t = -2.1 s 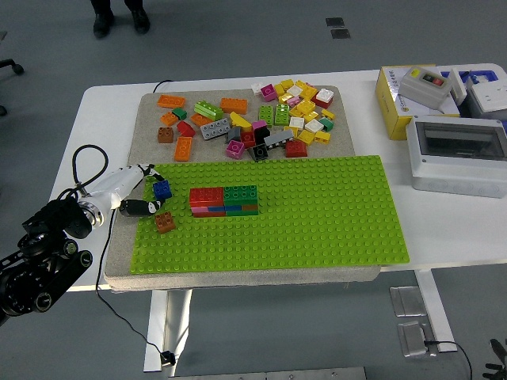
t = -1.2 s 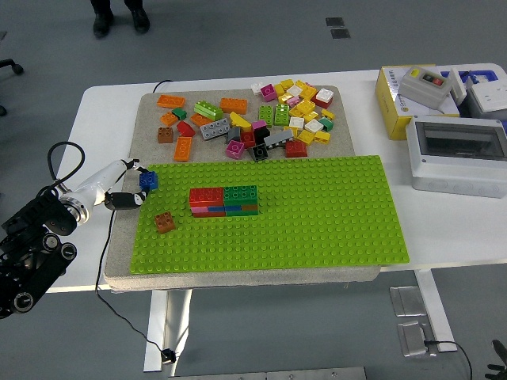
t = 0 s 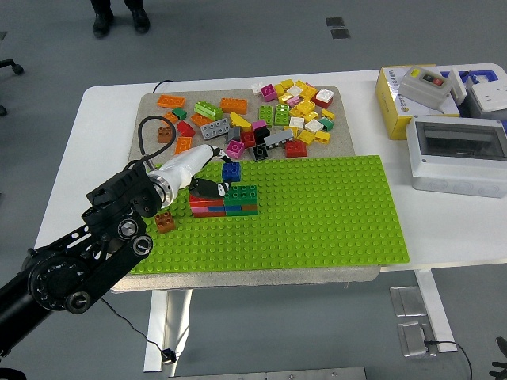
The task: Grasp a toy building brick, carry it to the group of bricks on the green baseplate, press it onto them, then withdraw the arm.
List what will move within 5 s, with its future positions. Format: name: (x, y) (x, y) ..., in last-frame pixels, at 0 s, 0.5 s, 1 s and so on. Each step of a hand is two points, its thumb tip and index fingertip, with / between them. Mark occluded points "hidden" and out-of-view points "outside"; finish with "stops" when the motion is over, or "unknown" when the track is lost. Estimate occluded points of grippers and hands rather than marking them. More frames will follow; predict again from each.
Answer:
small blue square brick: (231, 172) (229, 181) (227, 186) (231, 187) stops
left robot hand: (229, 182)/(231, 162) (225, 191)/(228, 172) (226, 195)/(227, 176) (228, 196)/(230, 177) (229, 198)/(231, 178) (230, 198)/(230, 179) (230, 199)/(229, 180) (230, 199)/(229, 180) (230, 201)/(229, 180) (231, 202)/(229, 180) (232, 199)/(232, 177)

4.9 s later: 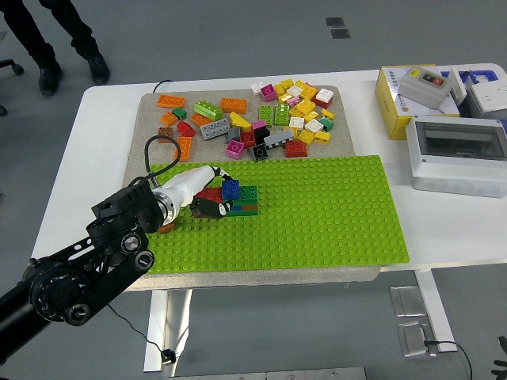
left robot hand: (231, 202)/(231, 179) (235, 190)/(234, 168) (236, 177)/(232, 154) (236, 185)/(231, 166) (233, 195)/(227, 178) (232, 200)/(227, 185) (233, 202)/(228, 187) (234, 198)/(229, 182) (208, 164)/(202, 146) (160, 174)/(155, 150) (147, 190)/(144, 166)
right robot hand: (501, 337)/(494, 363) (501, 337)/(494, 363) (501, 338)/(495, 363) (502, 338)/(495, 363) (502, 338)/(496, 363) (502, 338)/(496, 363) (502, 337)/(496, 363) (503, 339)/(497, 363) (503, 339)/(497, 364) (493, 349)/(504, 352) (479, 363)/(501, 358)

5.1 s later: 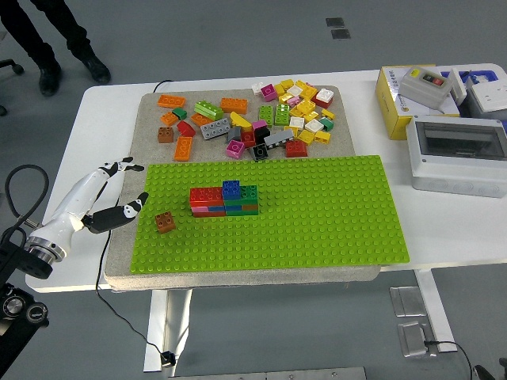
left robot hand: (147, 193)/(143, 169) (151, 204)/(149, 179) (158, 207)/(156, 182) (162, 207)/(159, 182) (155, 212)/(152, 183) (164, 213)/(162, 180) (164, 213)/(160, 181) (164, 212)/(159, 180) (165, 210)/(159, 176) (166, 210)/(160, 177) (168, 205)/(162, 173)
right robot hand: (476, 366)/(500, 360) (489, 376)/(502, 358) (473, 377)/(502, 357) stops

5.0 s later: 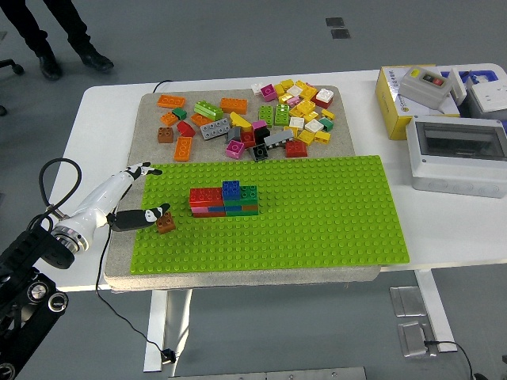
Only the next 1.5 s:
left robot hand: (168, 205)/(162, 173) (172, 180)/(167, 151) (170, 176)/(169, 152) (167, 177)/(167, 154)

